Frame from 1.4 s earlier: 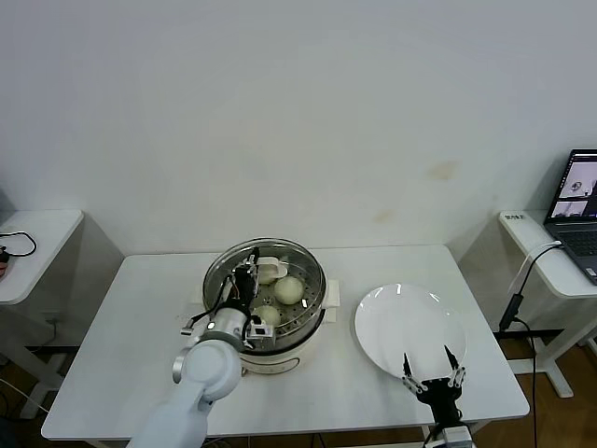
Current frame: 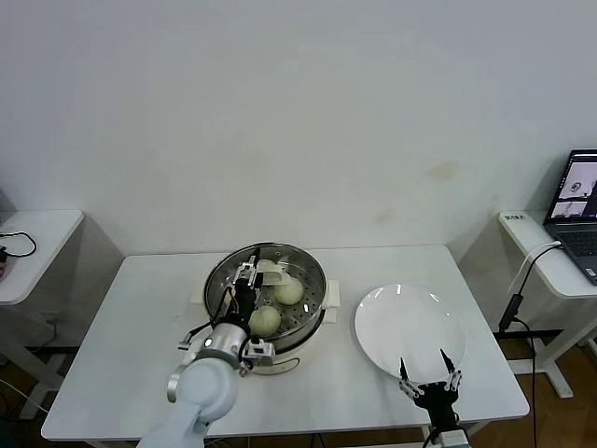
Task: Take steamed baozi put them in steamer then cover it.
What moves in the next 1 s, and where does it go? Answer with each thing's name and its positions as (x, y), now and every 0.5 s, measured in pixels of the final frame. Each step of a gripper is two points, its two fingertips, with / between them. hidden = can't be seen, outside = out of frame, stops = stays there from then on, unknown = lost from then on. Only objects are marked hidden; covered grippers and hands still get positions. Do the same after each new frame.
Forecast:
robot's left gripper: (258, 249)/(262, 265) (249, 257)/(262, 285) (170, 299)/(214, 316)

